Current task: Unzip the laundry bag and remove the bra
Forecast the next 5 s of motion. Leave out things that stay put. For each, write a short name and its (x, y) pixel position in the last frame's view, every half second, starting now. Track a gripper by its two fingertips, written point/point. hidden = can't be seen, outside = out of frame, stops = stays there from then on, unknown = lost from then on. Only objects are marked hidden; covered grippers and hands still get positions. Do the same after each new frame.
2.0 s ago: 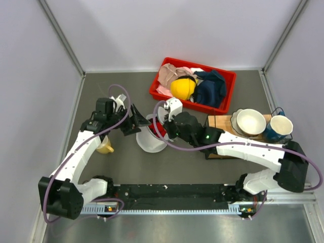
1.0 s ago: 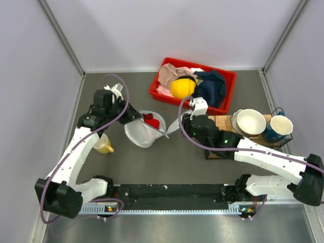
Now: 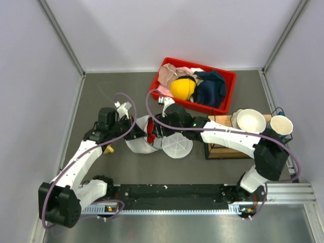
white mesh laundry bag: (158, 139) (158, 139) (157, 136) (158, 136) (156, 136) (154, 137) (155, 136) (158, 137) (160, 140) (171, 140) (171, 138)
red bra with black straps: (150, 131) (150, 132) (151, 131) (152, 130) (149, 130) (148, 132) (149, 132) (152, 129) (159, 123) (169, 106) (180, 62)
robot's left gripper: (147, 135)/(147, 135) (147, 134)/(147, 134) (148, 134)/(148, 134) (150, 133)/(150, 133) (145, 134)/(145, 134) (145, 134)/(145, 134) (145, 134)/(145, 134) (144, 134)/(144, 134) (147, 129)/(147, 129) (148, 125)/(148, 125) (148, 126)/(148, 126)
robot's right gripper: (153, 132)/(162, 128) (148, 136)/(157, 133) (154, 127)/(154, 127) (163, 113)/(163, 113) (152, 134)/(158, 132) (145, 127)/(152, 125) (143, 129)/(149, 127) (157, 125)/(157, 125) (165, 111)/(165, 110) (177, 71)/(177, 71) (183, 41)/(183, 41)

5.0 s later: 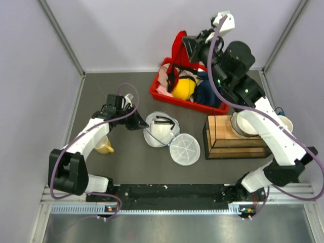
red bra with black straps: (180, 59) (180, 67) (174, 78) (175, 81) (174, 81) (173, 81) stops
white bra with black straps: (161, 129) (159, 131) (158, 132) stops
robot's left gripper: (148, 126)/(148, 126) (147, 129)/(147, 129) (147, 133)/(147, 133) (147, 134)/(147, 134) (147, 134)/(147, 134) (147, 133)/(147, 133) (147, 133)/(147, 133) (145, 134)/(145, 134) stops
robot's right gripper: (184, 37)/(185, 37) (185, 36)/(185, 36) (176, 66)/(177, 66) (176, 69)/(176, 69) (177, 69)/(177, 69) (170, 76)/(182, 73) (171, 64)/(185, 62) (168, 111)/(181, 106) (166, 130)/(178, 125) (167, 128)/(173, 126) (170, 127)/(172, 127)

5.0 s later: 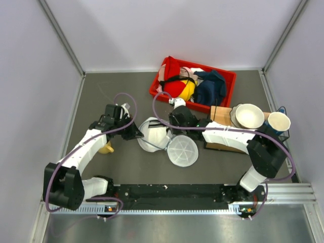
white mesh laundry bag: (168, 141) (168, 141) (168, 141) (167, 142) (167, 143) (167, 143) (168, 145) (164, 144) (155, 141) (154, 130) (157, 135)
white bra with black straps: (157, 133) (157, 133) (157, 133) (157, 133) (157, 133) (157, 135) (159, 136) (156, 133) (153, 125) (159, 115) (163, 98)
robot's left gripper: (143, 136)/(143, 136) (143, 135)/(143, 135) (140, 133)/(142, 132) (143, 120)/(151, 120) (158, 131)/(162, 129) (158, 135)/(170, 130) (165, 135)/(165, 135) (162, 131)/(162, 131) (150, 114)/(150, 114) (161, 99)/(161, 99) (154, 86)/(154, 86)
robot's right gripper: (170, 128)/(172, 127) (169, 129)/(176, 127) (172, 127)/(173, 127) (172, 129)/(172, 129) (171, 129)/(171, 129) (170, 129)/(170, 129) (171, 130)/(171, 130) (172, 131)/(172, 131) (172, 134)/(172, 134) (172, 133)/(172, 133) (173, 138)/(173, 138)

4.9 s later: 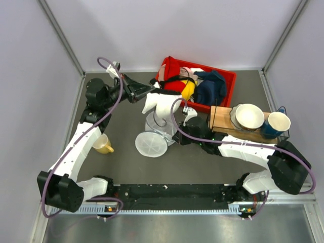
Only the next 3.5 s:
white mesh laundry bag: (156, 134) (158, 142) (161, 147) (163, 148) (162, 148) (162, 147) (164, 148) (166, 149)
white bra with black straps: (163, 102) (164, 73) (175, 53) (185, 76) (188, 82) (191, 81) stops
robot's left gripper: (155, 87)/(155, 87) (157, 60)/(157, 60) (173, 39)/(173, 39) (187, 67)/(187, 67) (190, 82)/(191, 81) (182, 81)/(191, 76) (168, 79)/(180, 75) (137, 103)/(152, 100)
robot's right gripper: (173, 137)/(173, 137) (174, 140)/(174, 140) (176, 143)/(176, 143) (177, 142)/(177, 142) (174, 142)/(174, 142) (175, 140)/(175, 140) (174, 140)/(177, 139) (163, 121)/(181, 114)

